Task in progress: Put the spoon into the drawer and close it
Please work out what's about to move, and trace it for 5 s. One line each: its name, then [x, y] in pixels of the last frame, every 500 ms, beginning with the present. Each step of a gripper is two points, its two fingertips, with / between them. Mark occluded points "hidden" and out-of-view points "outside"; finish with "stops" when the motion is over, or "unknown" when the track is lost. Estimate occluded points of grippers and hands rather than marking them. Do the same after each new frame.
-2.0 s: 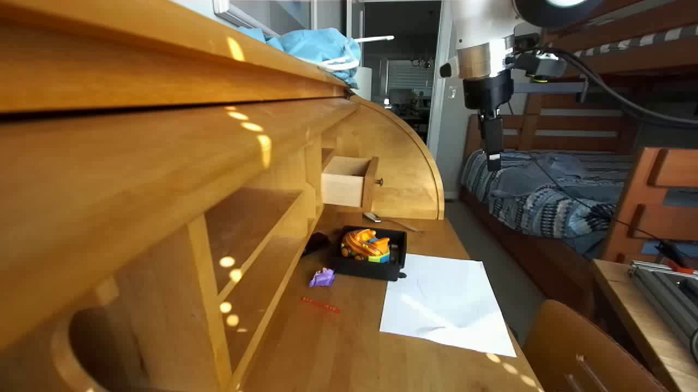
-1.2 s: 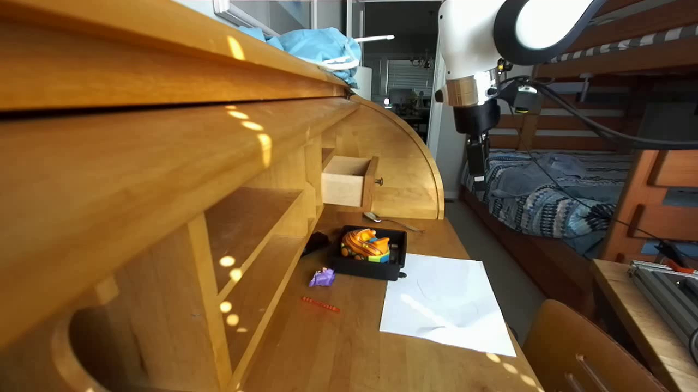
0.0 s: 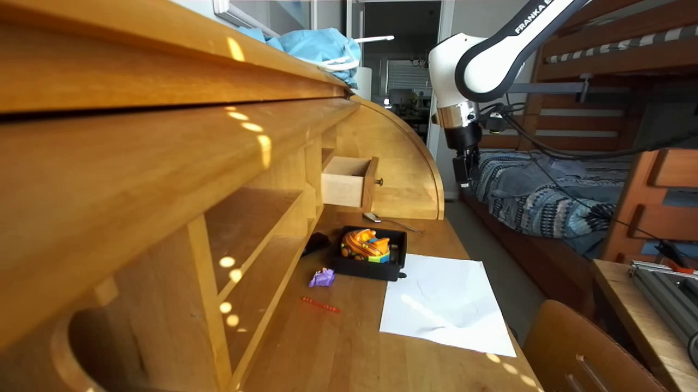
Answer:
metal spoon: [392, 222] [392, 222] [392, 222] [392, 222] [392, 222] [392, 222] [392, 222] [392, 222] [394, 223] [405, 223] [422, 223]
gripper: [476, 179]/[469, 194] [448, 181]/[436, 197] [441, 190]/[430, 206] [436, 191]/[426, 207] [418, 201]/[408, 216] [404, 213]/[395, 229] [403, 217]/[393, 232] [399, 221]/[393, 228] [396, 224]/[395, 225] [408, 228]/[407, 229] [424, 227]/[424, 228]

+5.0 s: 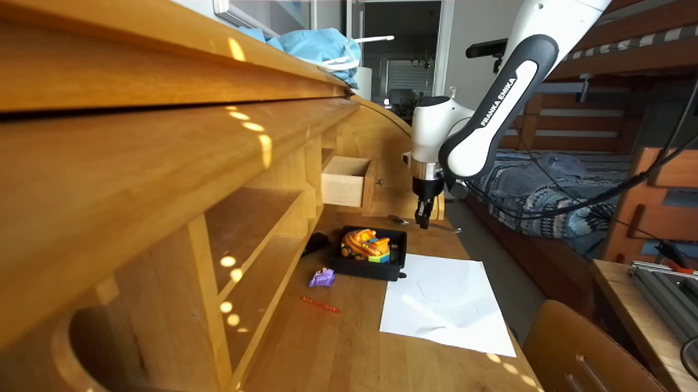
metal spoon: [422, 223] [425, 205] [422, 179] [418, 161] [408, 150] [398, 144] [392, 145] [382, 142] [373, 138] [364, 135] [356, 137]
gripper: [424, 227]/[424, 228] [428, 209]/[427, 210] [422, 183]/[421, 184] [419, 165]/[418, 166] [403, 150]/[402, 151] [400, 149]/[399, 150] [391, 157]/[390, 157] [379, 144]/[378, 143] [374, 139]/[372, 138] [367, 140]/[365, 139] [354, 143]/[352, 142]

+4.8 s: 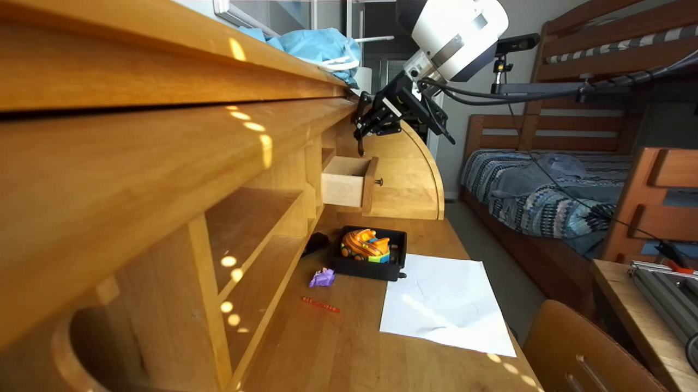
metal spoon: [359, 133] [353, 144] [347, 155] [344, 161] [342, 173] [345, 178] stops
gripper: [357, 138]/[355, 137] [351, 155]/[349, 154] [345, 166]/[343, 165] [348, 168]/[344, 165] [356, 168]/[337, 155] [372, 166]/[346, 151] [392, 164]/[372, 156] [419, 177]/[398, 179] [438, 191]/[425, 201] [428, 177]/[421, 192] [406, 170]/[398, 182]

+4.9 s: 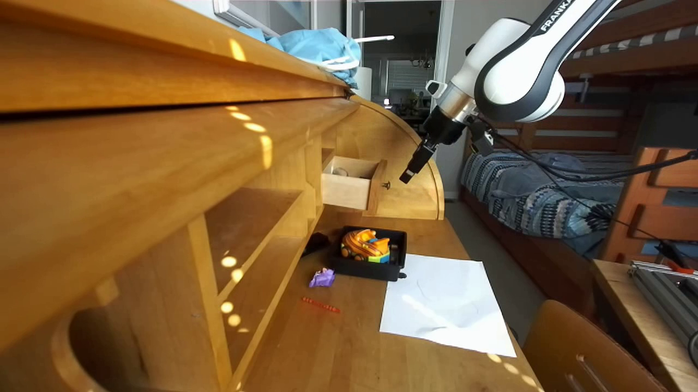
gripper: [411, 168]/[403, 181] [408, 177]/[399, 187] [410, 182]/[405, 188] [407, 181]/[407, 181] [398, 177]/[398, 178] [385, 178]/[384, 178] [380, 177]/[379, 177] [380, 181]/[380, 181] [385, 182]/[385, 182] [390, 181]/[390, 182] [382, 174]/[382, 174]

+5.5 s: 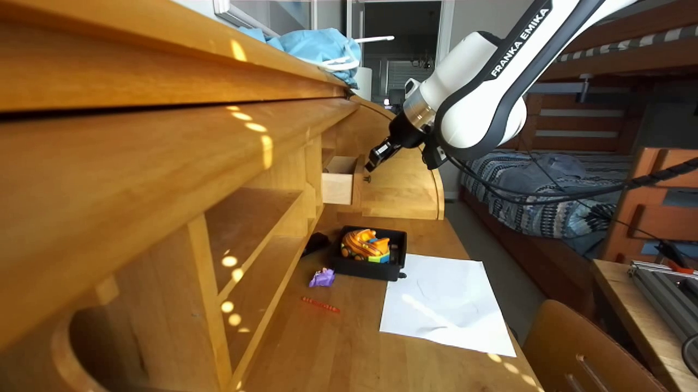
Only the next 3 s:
small wooden drawer: [340, 181] [326, 178] stops
gripper: [368, 168]/[367, 168] [341, 170]/[340, 170] [342, 170]/[342, 170] [365, 185]/[365, 185] [384, 215]/[384, 215] [439, 219]/[439, 220] [476, 203]/[476, 203]

